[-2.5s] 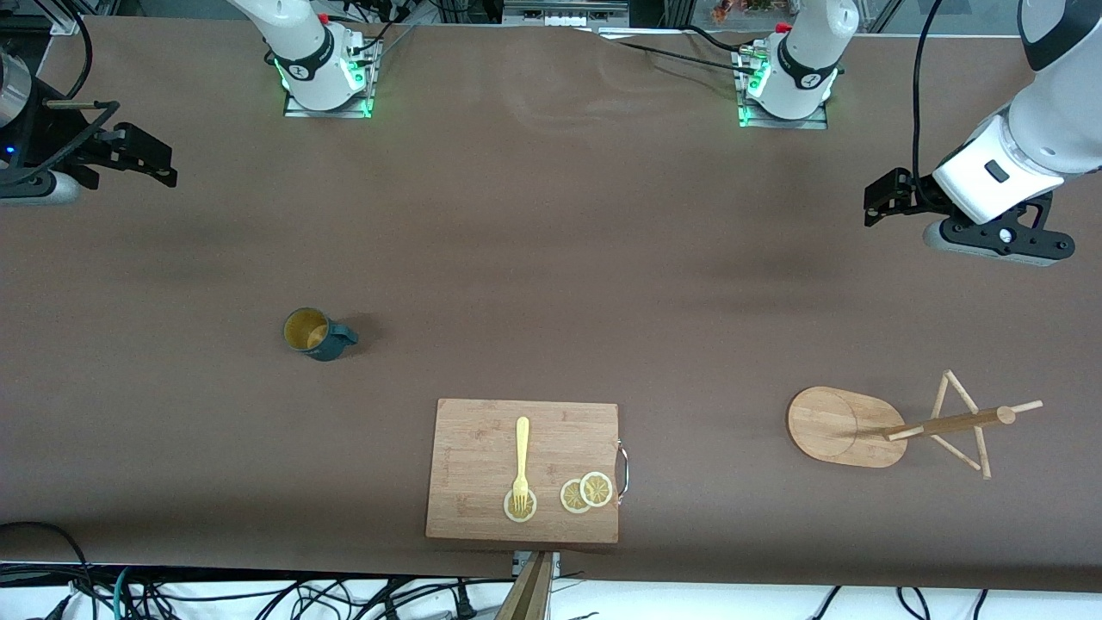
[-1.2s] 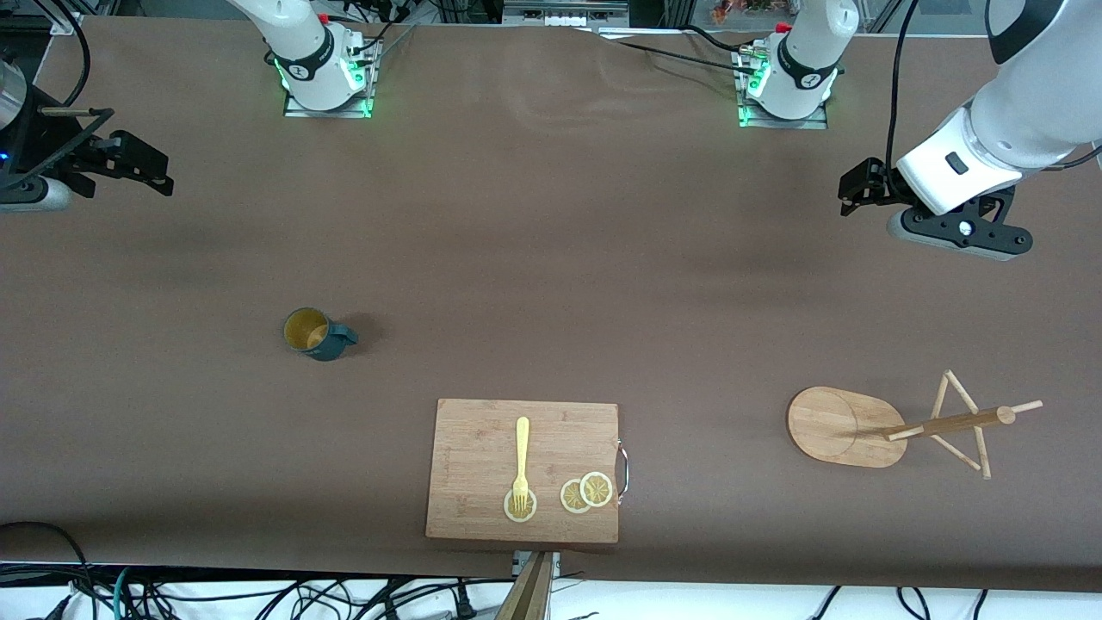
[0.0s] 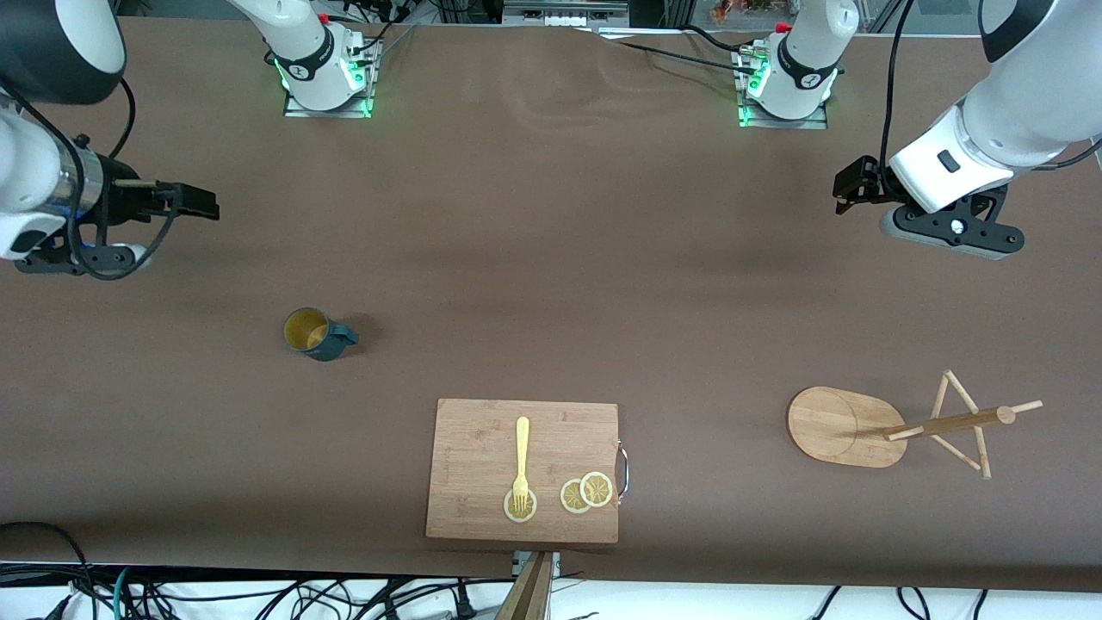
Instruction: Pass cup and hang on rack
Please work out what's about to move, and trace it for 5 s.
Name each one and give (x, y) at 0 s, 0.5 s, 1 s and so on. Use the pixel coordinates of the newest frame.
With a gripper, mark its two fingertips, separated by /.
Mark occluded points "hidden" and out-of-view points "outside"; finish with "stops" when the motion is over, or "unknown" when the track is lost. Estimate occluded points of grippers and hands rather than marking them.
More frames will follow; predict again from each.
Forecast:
teal mug with yellow interior: (317, 334) (317, 334) (317, 334) (317, 334) (317, 334) (325, 333) (365, 330) (405, 327) (527, 312) (613, 293) (630, 288)
robot's left gripper: (841, 207)/(908, 222) (841, 207)/(908, 222) (844, 212)/(912, 227) (868, 223)/(937, 235) (879, 225)/(950, 237) (881, 226)/(952, 237) (882, 226)/(953, 237) (889, 238)/(957, 246) (860, 252)/(917, 263) (838, 259)/(876, 285) (818, 257)/(827, 304)
robot's right gripper: (151, 215)/(214, 214) (193, 257)/(251, 247) (222, 284)/(277, 275) (206, 309)/(258, 306) (245, 319)/(291, 316) (262, 324)/(298, 323) (297, 328)/(300, 328) (373, 327)/(375, 327) (509, 305)/(511, 306) (597, 286)/(600, 287) (608, 277)/(611, 277)

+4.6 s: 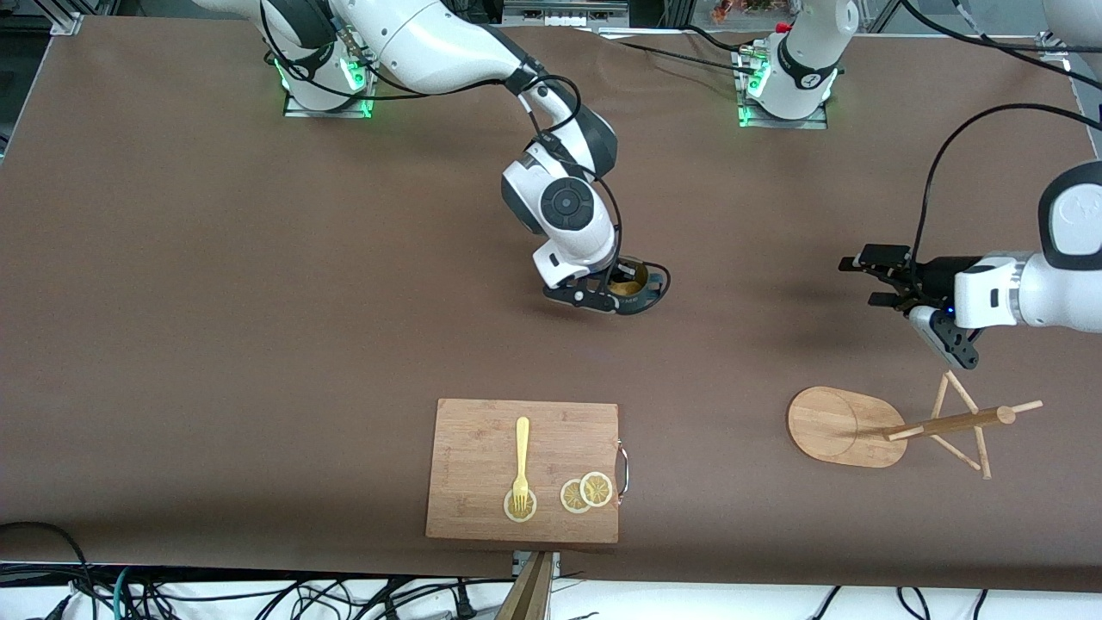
teal mug with yellow interior: (630, 288) (630, 288) (630, 288) (630, 288) (630, 288) (627, 287) (627, 284) (691, 277) (779, 270) (855, 289) (905, 315)
robot's left gripper: (842, 264)/(869, 296) (800, 259)/(805, 308) (758, 262)/(755, 312) (713, 266)/(712, 314) (671, 269)/(671, 314) (643, 278)/(644, 301) (642, 280)/(642, 291) (678, 264)/(677, 275) (805, 243)/(804, 254) (882, 282)/(880, 289) (943, 305)/(939, 306)
robot's right gripper: (605, 280)/(607, 281) (608, 277)/(610, 278) (596, 279)/(620, 284) (558, 283)/(602, 297) (448, 314)/(498, 335) (333, 309)/(386, 329) (254, 280)/(310, 300) (200, 257)/(258, 276) (190, 210)/(248, 223) (180, 198)/(242, 208) (180, 200)/(243, 208)

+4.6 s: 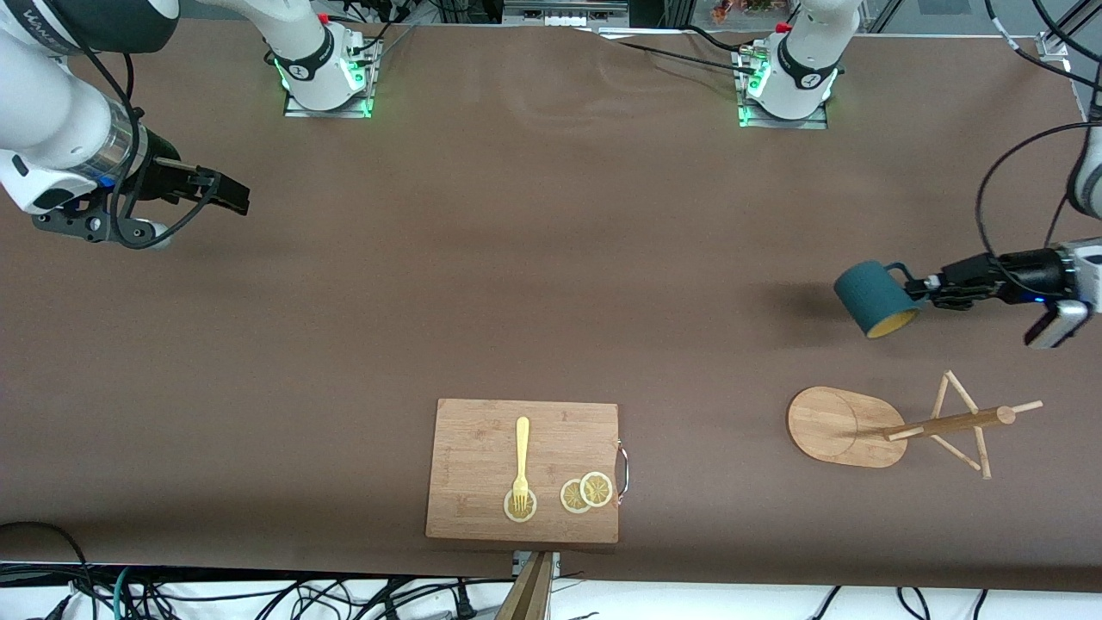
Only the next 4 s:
teal mug with yellow interior: (876, 298) (916, 321) (929, 338) (941, 356) (953, 373) (943, 381) stops
robot's left gripper: (908, 290)/(906, 295) (949, 313)/(945, 313) (955, 341)/(952, 339) (968, 362)/(963, 359) (989, 365)/(981, 362) (1002, 347)/(981, 337) (949, 303)/(982, 304) (872, 282)/(939, 289) (868, 292)/(932, 301)
robot's right gripper: (179, 198)/(242, 208) (180, 201)/(243, 208) (155, 205)/(218, 210) stops

